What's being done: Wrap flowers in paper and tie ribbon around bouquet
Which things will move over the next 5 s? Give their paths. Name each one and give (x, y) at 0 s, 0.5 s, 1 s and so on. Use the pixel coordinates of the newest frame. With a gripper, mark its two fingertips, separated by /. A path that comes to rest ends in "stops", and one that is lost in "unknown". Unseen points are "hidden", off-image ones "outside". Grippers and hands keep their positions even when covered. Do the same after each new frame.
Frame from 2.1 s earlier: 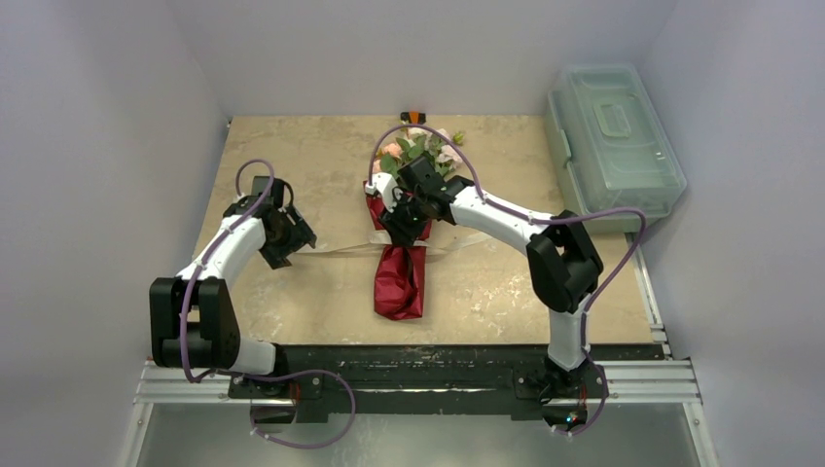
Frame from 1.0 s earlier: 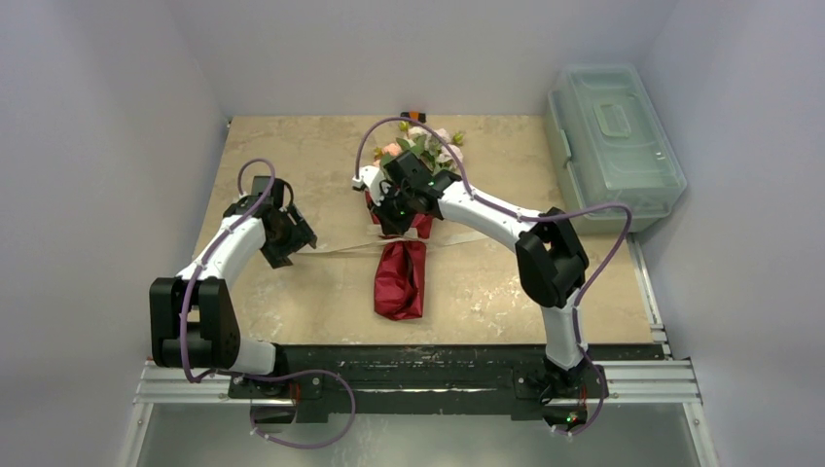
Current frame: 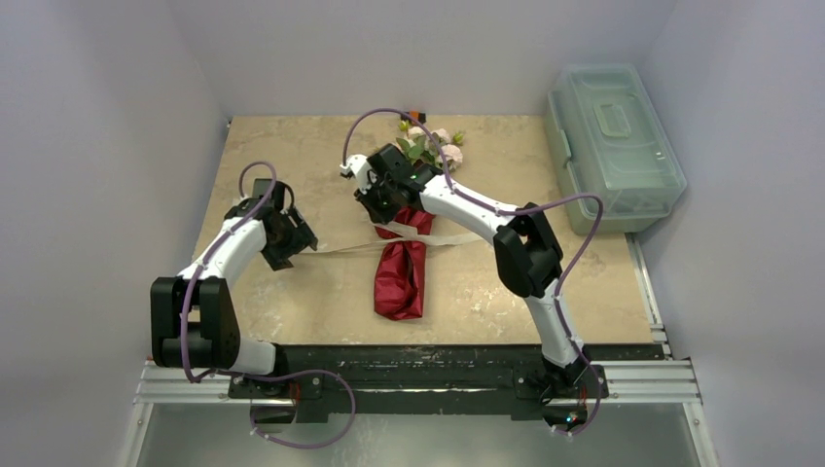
cream ribbon: (405, 237) (403, 237) (401, 237) (397, 237) (392, 237) (387, 235) (391, 233) (395, 232) (399, 230) stops
robot's left gripper: (292, 264)/(313, 249) (289, 267)/(313, 249) (286, 263)/(311, 246) (280, 260)/(306, 241) (297, 258)/(319, 238) (304, 256)/(304, 256) (323, 217)/(323, 217) (360, 175)/(360, 175) (399, 168)/(401, 169) (407, 172)/(434, 179) (361, 157)/(395, 157)
robot's right gripper: (371, 220)/(373, 218) (370, 220)/(374, 215) (374, 216)/(386, 203) (404, 239)/(418, 224) (414, 250)/(428, 236) (428, 256)/(443, 243) (430, 254)/(445, 242) (429, 255)/(445, 243) (432, 261)/(447, 250) (427, 251)/(443, 242) (415, 193)/(435, 192)

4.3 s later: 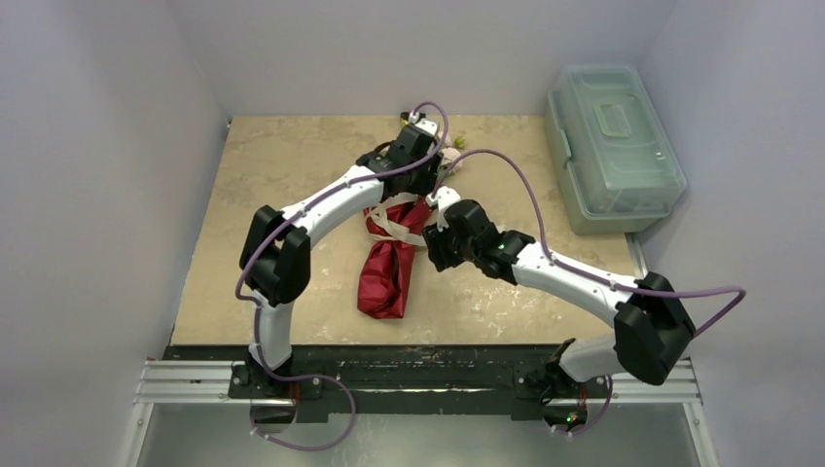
robot's left gripper: (405, 178)/(428, 184) (381, 157)/(414, 161) (331, 183)/(361, 179) (335, 215)/(352, 195) (345, 216)/(355, 192) (344, 211)/(351, 186) (354, 205)/(359, 185) (358, 196)/(358, 196) (348, 192)/(353, 175) (357, 204)/(360, 186) (369, 197)/(369, 194)
robot's right gripper: (429, 256)/(445, 247) (422, 216)/(442, 213) (398, 183)/(417, 180) (406, 193)/(426, 190) (413, 206)/(432, 204) (414, 204)/(433, 202) (414, 206)/(433, 204) (417, 212)/(436, 210) (421, 207)/(440, 206) (423, 211)/(442, 210) (426, 216)/(445, 215)

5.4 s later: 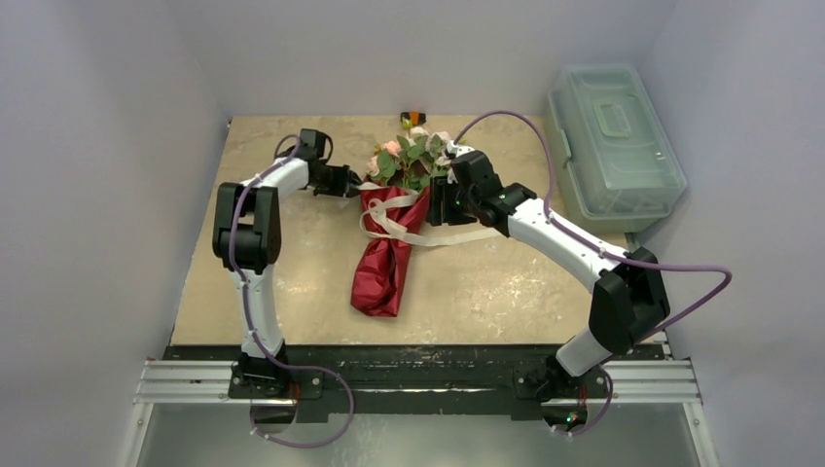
robot's left gripper: (364, 191)/(364, 187) (354, 188)/(355, 183) (356, 151)/(356, 151) (429, 131)/(429, 131) (423, 151)/(453, 150) (368, 149)/(393, 153) (356, 183)/(364, 185) (360, 197)/(368, 200) (365, 195)/(373, 198) (368, 199)/(373, 200) (370, 202)/(370, 202)

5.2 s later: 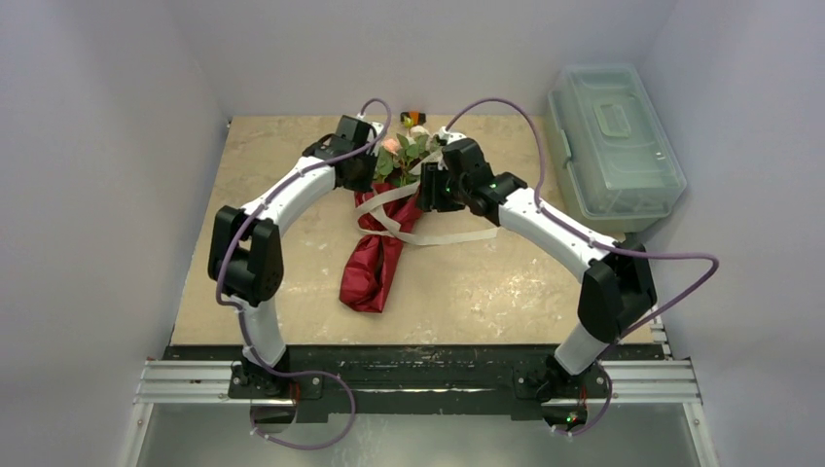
robot's right gripper: (415, 204)/(433, 202) (395, 201)/(411, 199) (388, 198)/(401, 198) (385, 204)/(397, 204) (388, 204)/(409, 197) (377, 218)/(397, 208) (373, 215)/(392, 205) (370, 216)/(389, 207) (369, 220)/(386, 211) (368, 221)/(383, 213) (370, 224)/(377, 220)

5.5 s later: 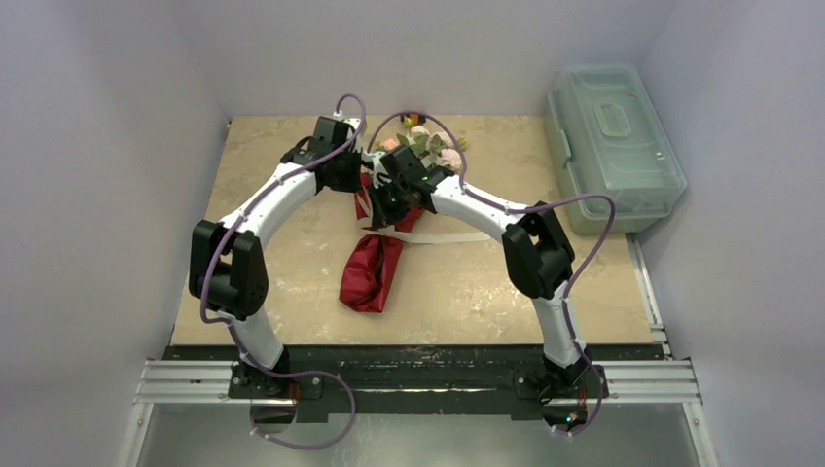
robot's left gripper: (360, 186)/(361, 186) (324, 182)/(355, 183) (332, 200)/(360, 208) (356, 220)/(370, 232) (363, 222)/(374, 229) (371, 230)/(382, 237) (371, 229)/(384, 237) (375, 225)/(387, 235) (379, 223)/(386, 228) (384, 226)/(384, 226) (383, 229)/(383, 229)

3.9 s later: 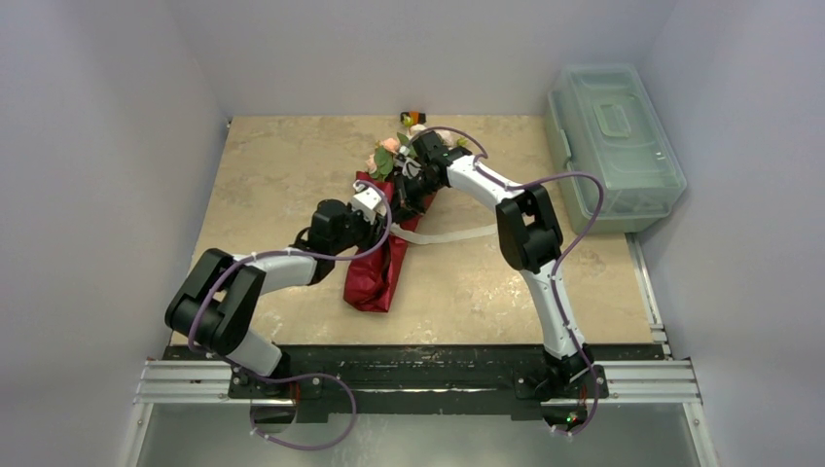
robot's left gripper: (378, 223)/(386, 228) (384, 226)/(384, 226) (384, 228)/(384, 228) (384, 228)/(384, 228) (384, 232)/(384, 232) (384, 235)/(384, 235) (386, 235)/(386, 235) (385, 239)/(385, 239) (380, 237)/(380, 237) (372, 235)/(380, 240) (359, 233)/(372, 243)
robot's right gripper: (383, 225)/(383, 225) (383, 223)/(383, 223) (381, 223)/(386, 226) (379, 218)/(388, 224) (379, 208)/(390, 213) (379, 206)/(389, 210) (371, 203)/(378, 206) (376, 205)/(376, 205) (391, 189)/(391, 189) (389, 194)/(389, 194) (382, 194)/(382, 194)

